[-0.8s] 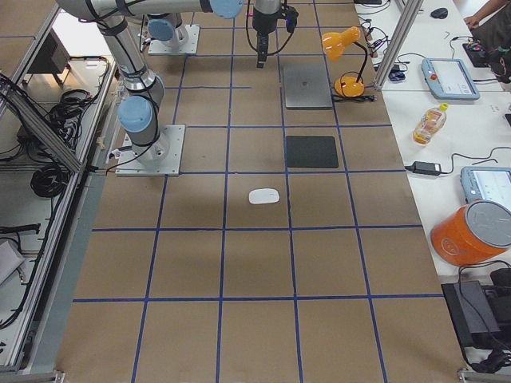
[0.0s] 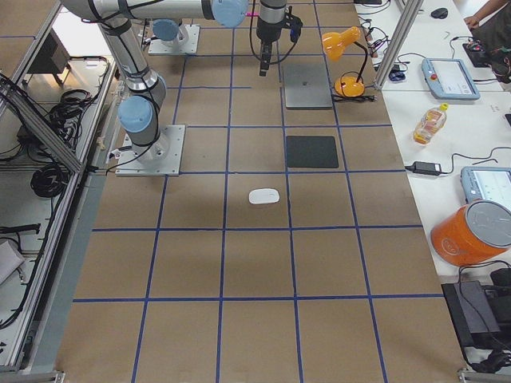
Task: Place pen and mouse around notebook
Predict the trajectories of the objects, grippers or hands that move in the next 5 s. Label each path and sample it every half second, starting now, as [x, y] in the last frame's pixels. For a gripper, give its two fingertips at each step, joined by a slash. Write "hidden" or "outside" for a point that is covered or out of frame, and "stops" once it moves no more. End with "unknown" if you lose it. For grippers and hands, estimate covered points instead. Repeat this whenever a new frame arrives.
white computer mouse: [263, 196] [263, 196] [263, 196] [263, 196] [263, 196] [263, 196] [263, 196] [274, 185] [288, 172] [302, 158] [315, 145]
pink pen: [256, 14] [256, 14] [256, 14] [257, 15] [257, 15] [258, 15] [266, 25] [266, 43] [265, 63] [263, 78] [262, 83]
left gripper: outside outside outside [259, 15]/[259, 11] [261, 15]/[260, 12] [263, 16]/[261, 13] [271, 25]/[267, 23] [270, 42]/[266, 41] [268, 60]/[264, 60] [266, 75]/[261, 75] [266, 81]/[260, 81]
right gripper: [263, 76]/[263, 71] [268, 122]/[268, 115] [273, 168]/[273, 159] [276, 195]/[276, 185] [274, 201]/[274, 190] [273, 207]/[273, 195] [272, 205]/[272, 194] [283, 193]/[283, 182] [296, 179]/[296, 169] [310, 165]/[309, 154] [321, 149]/[320, 140]

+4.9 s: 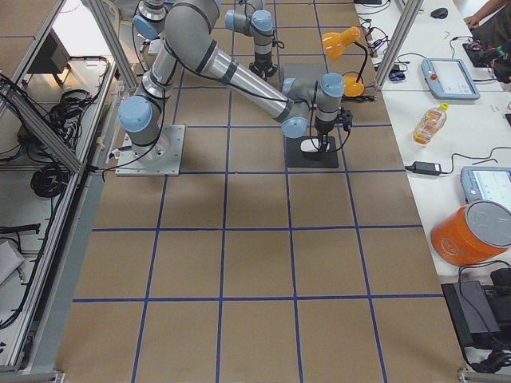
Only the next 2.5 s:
right gripper: [323, 152]/[322, 142] [314, 138]/[314, 130] [306, 125]/[305, 118] [296, 111]/[296, 105] [284, 96]/[284, 90] [272, 80]/[272, 75]

